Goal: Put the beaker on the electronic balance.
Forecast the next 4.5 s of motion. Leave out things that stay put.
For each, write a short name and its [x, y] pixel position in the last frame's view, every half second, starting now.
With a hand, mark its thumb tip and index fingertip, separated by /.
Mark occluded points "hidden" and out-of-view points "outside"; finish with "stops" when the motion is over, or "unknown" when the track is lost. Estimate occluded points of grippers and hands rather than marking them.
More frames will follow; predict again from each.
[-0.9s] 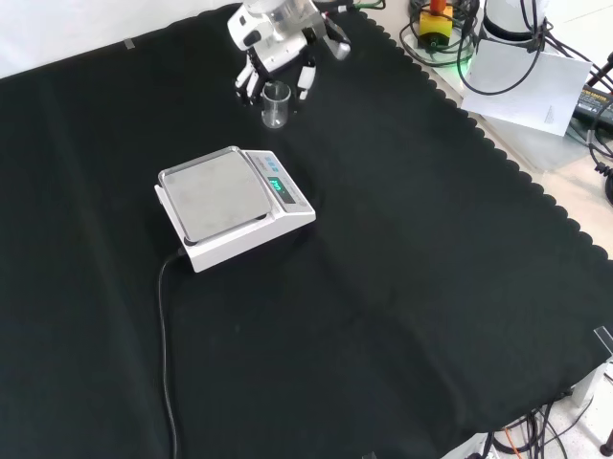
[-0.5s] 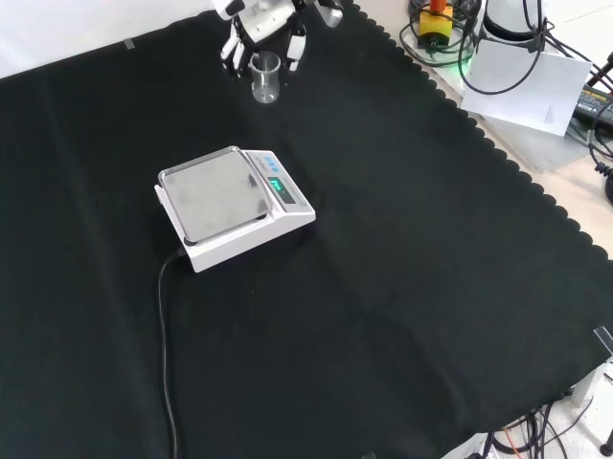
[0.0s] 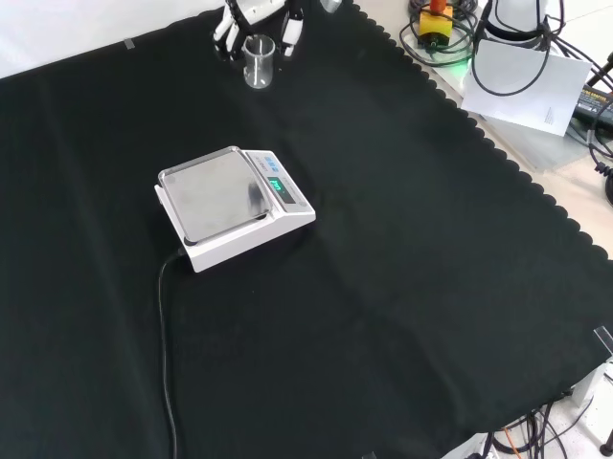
clear glass beaker: [259, 62] [250, 59] [237, 89] [230, 117] [230, 144] [227, 158] [224, 171] [222, 179] stops
white robot hand: [281, 65]/[241, 60] [273, 62]/[232, 56] [260, 90]/[219, 86] [253, 117]/[210, 116] [253, 143]/[210, 144] [251, 151]/[204, 158] [248, 159]/[198, 172] [253, 163]/[186, 178] [252, 139]/[183, 149] [251, 124]/[181, 131]

